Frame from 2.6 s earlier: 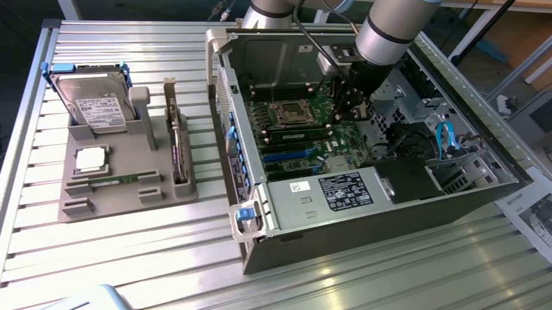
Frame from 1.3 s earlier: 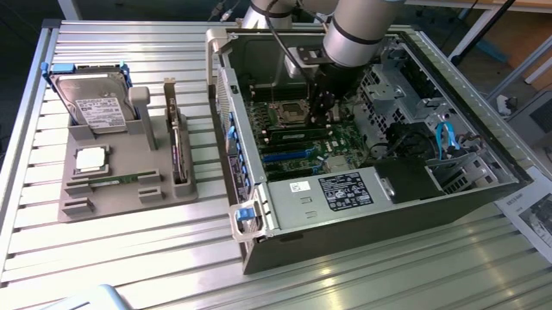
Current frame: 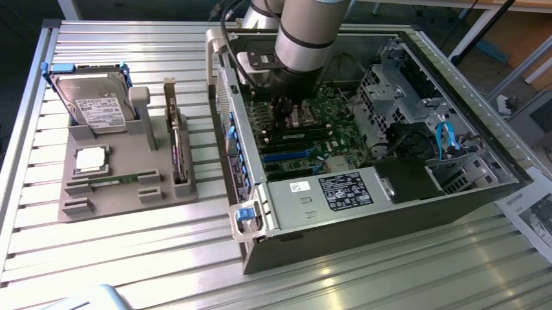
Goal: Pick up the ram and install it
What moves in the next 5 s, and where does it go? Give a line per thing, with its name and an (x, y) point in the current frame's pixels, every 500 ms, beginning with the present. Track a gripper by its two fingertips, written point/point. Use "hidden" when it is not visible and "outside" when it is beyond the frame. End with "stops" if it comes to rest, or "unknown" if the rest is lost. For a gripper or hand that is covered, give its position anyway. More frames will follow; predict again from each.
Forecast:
black robot gripper: (278, 131)/(277, 127) (277, 131)/(276, 128) (277, 131)/(276, 128) (276, 132)/(275, 128) (277, 130)/(276, 127) (280, 129)/(279, 126) (287, 129)/(286, 126) (291, 129)/(290, 126) (293, 130)/(292, 126) stops

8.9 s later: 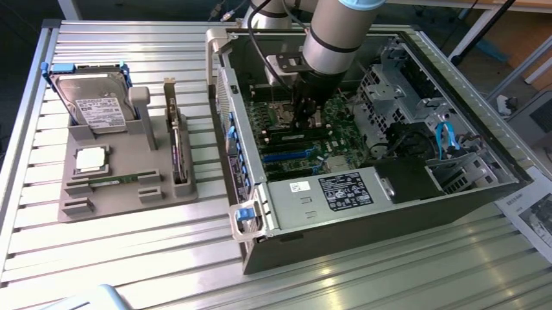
black robot gripper: (297, 133)/(296, 129) (295, 132)/(294, 128) (294, 131)/(293, 127) (292, 130)/(291, 127) (287, 130)/(286, 127) (281, 131)/(280, 127) (277, 132)/(276, 129) (274, 133)/(273, 129) stops

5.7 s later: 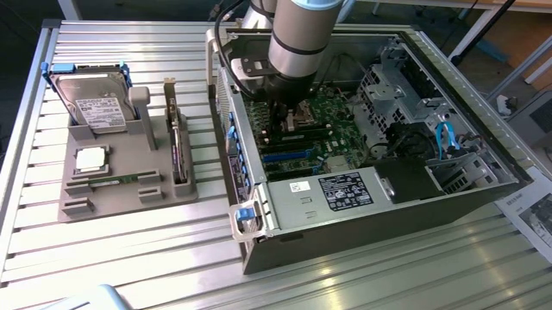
black robot gripper: (273, 135)/(273, 132) (273, 136)/(273, 132) (273, 136)/(273, 133) (273, 137)/(273, 133) (273, 137)/(273, 133) (274, 135)/(273, 132) (275, 133)/(274, 130) (276, 131)/(275, 127) (277, 127)/(276, 124) (279, 124)/(278, 121) (280, 121)/(279, 118)

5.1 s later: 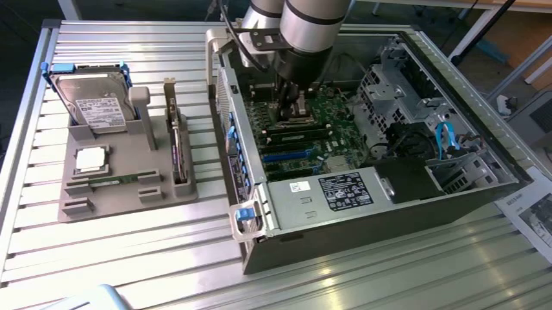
black robot gripper: (280, 121)/(279, 117) (289, 120)/(288, 116) (297, 119)/(296, 116) (305, 119)/(304, 115) (313, 118)/(312, 115) (316, 116)/(315, 113) (317, 113)/(316, 110) (318, 111)/(317, 107) (320, 107)/(319, 104) (322, 104)/(321, 100) (323, 100)/(322, 96)

